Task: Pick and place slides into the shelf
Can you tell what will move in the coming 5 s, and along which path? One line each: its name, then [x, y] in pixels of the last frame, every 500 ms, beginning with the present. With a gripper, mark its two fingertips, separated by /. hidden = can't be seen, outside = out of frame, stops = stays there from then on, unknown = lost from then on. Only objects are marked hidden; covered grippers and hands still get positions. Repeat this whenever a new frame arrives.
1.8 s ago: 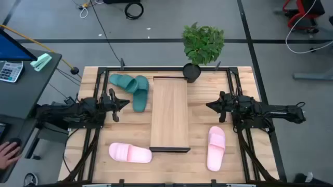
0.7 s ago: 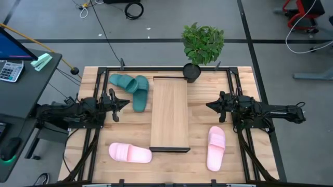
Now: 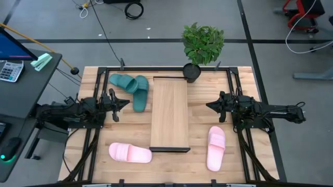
robot's right gripper: [206, 105]/[206, 104] [206, 105]/[206, 104] [206, 105]/[206, 104] [206, 105]/[206, 104] [206, 105]/[206, 104] [206, 103]/[206, 103] [206, 102]/[206, 102] [208, 109]/[208, 109] [221, 129]/[221, 129] [221, 136]/[220, 131] [218, 139]/[218, 133]

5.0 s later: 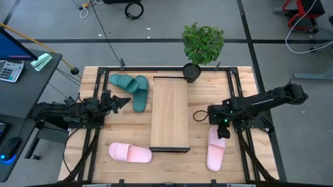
pink slide sandal: [216, 149] [216, 149] [216, 151] [221, 151] [216, 130] [209, 110] [195, 98] [184, 105] [180, 117] [176, 128] [178, 129]
robot's right gripper: [218, 139]/[218, 133] [218, 143]/[217, 137] [218, 141]/[218, 141] [223, 144]/[223, 143] [227, 129]/[227, 129] [218, 108]/[218, 108] [205, 89]/[205, 89] [193, 102]/[194, 102] [189, 120]/[189, 120] [184, 127]/[184, 127] [188, 127]/[188, 127]

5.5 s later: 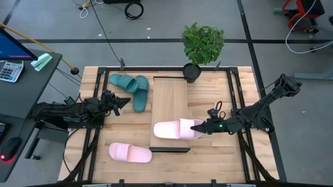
pink slide sandal: [179, 129] [179, 131] [179, 133] [179, 134] [179, 135] [180, 136] [180, 137] stops
robot's right gripper: [191, 128]/[191, 128] [191, 129]/[191, 129] [191, 132]/[191, 132] [191, 132]/[191, 132] [191, 134]/[191, 134] [191, 135]/[191, 135] [191, 135]/[191, 135] [191, 136]/[191, 136] [191, 137]/[191, 137] stops

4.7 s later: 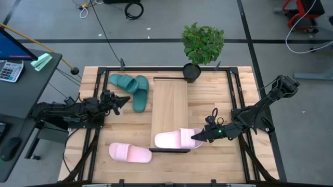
robot's left gripper: [130, 97]/[130, 98] [130, 97]/[130, 98] [130, 97]/[130, 98] [130, 97]/[130, 98] [130, 97]/[130, 97] [130, 97]/[130, 97] [130, 97]/[130, 97] [132, 110]/[132, 110] [118, 118]/[118, 118] [114, 138]/[114, 138] [112, 150]/[113, 150]
robot's right gripper: [191, 138]/[192, 139] [191, 138]/[192, 139] [190, 137]/[191, 138] [190, 139]/[191, 140] [191, 139]/[192, 140] [194, 137]/[195, 138] [202, 135]/[202, 136] [215, 133]/[215, 133] [219, 135]/[221, 134] stops

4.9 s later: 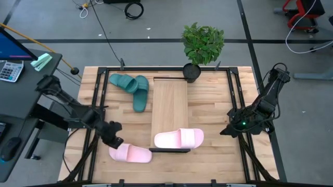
robot's left gripper: [116, 149]/[116, 149] [114, 152]/[116, 153] [115, 154]/[120, 156] [116, 154]/[121, 156] [117, 152]/[122, 154] [119, 152]/[123, 153] [118, 153]/[118, 153] [115, 151]/[115, 151] [116, 142]/[117, 142] [125, 127]/[126, 127] [122, 131]/[122, 131]
robot's right gripper: [220, 134]/[222, 132] [221, 135]/[222, 133] [220, 135]/[222, 134] [220, 135]/[222, 134] [220, 135]/[222, 134] [220, 134]/[221, 133] [219, 133]/[221, 131] [218, 130]/[220, 129] [217, 129]/[219, 127] stops

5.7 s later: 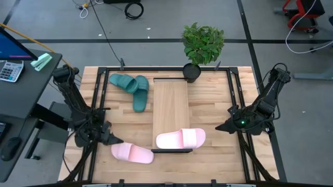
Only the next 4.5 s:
robot's left gripper: [123, 143]/[123, 143] [117, 152]/[117, 152] [116, 152]/[116, 152] [119, 149]/[119, 149] [119, 149]/[119, 149] [117, 149]/[119, 149] [120, 147]/[122, 146] [122, 145]/[125, 145] [124, 146]/[124, 146] [120, 151]/[120, 151]

